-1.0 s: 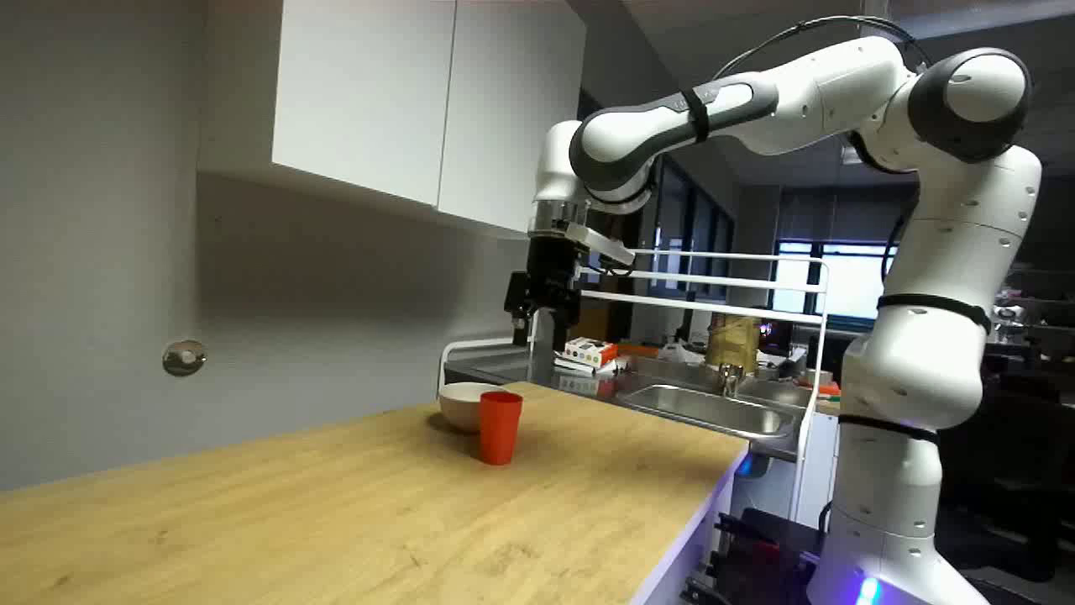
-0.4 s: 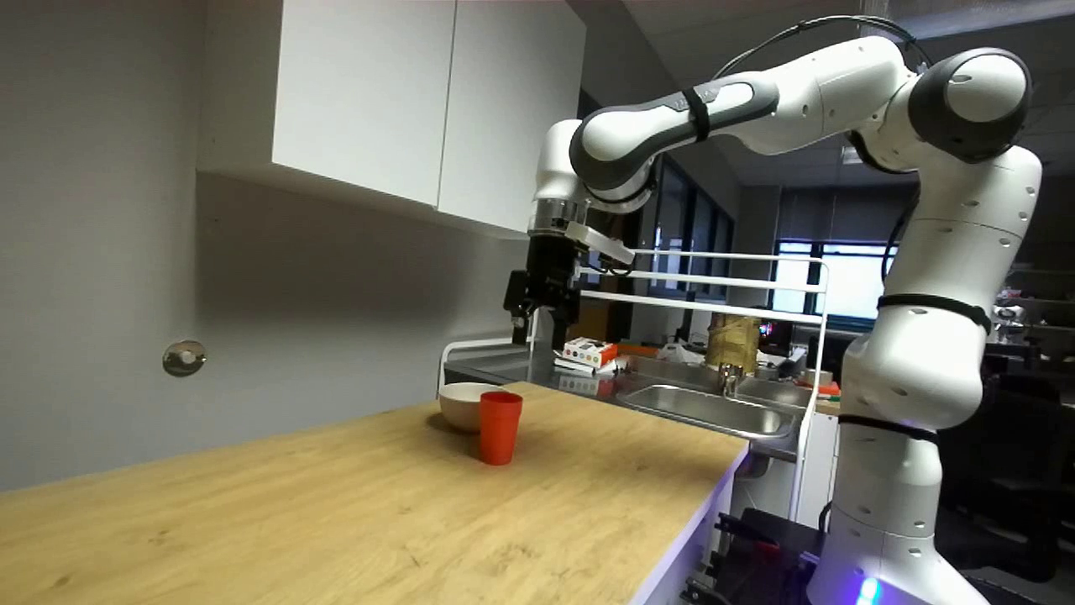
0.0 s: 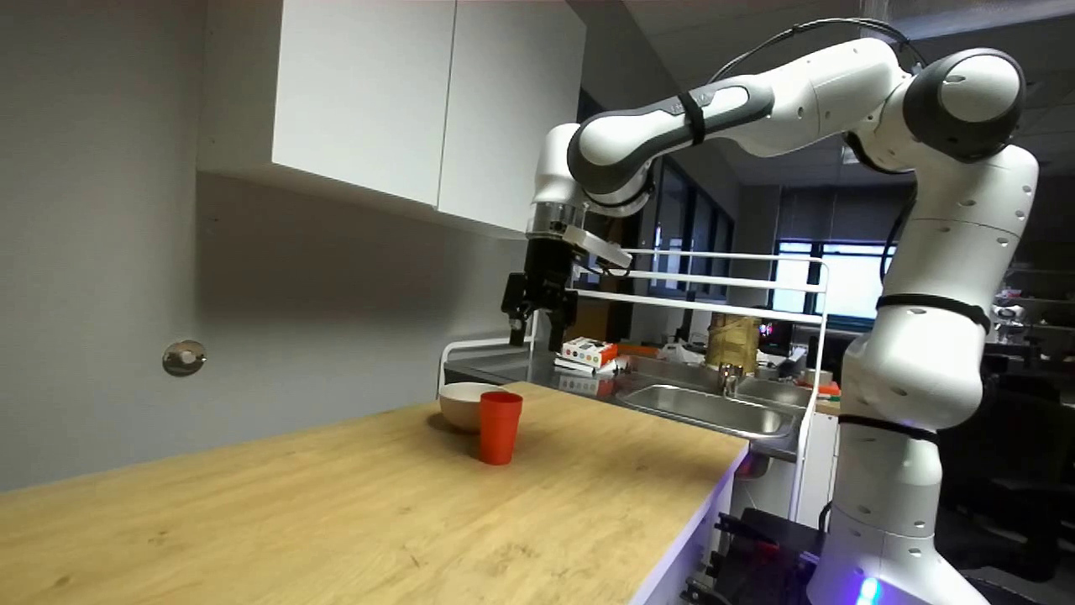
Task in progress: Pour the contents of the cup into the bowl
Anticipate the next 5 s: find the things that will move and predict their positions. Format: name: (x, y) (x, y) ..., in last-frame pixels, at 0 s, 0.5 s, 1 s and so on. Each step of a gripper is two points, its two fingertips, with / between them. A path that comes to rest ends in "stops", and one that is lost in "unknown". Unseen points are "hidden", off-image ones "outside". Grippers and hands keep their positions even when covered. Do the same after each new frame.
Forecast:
red plastic cup: (499, 427) (499, 427) (499, 427) (499, 428) (494, 427) (483, 419) (459, 397) (441, 376) (437, 353) stops
gripper: (553, 349)/(518, 345) (524, 361)/(493, 357) (510, 390)/(479, 389) (501, 416)/(475, 419) (489, 416)/(482, 418) (479, 406)/(477, 406) (456, 381)/(454, 381) (437, 360)/(436, 360) (436, 338)/(435, 337) (443, 322)/(443, 320) (450, 336)/(450, 334)

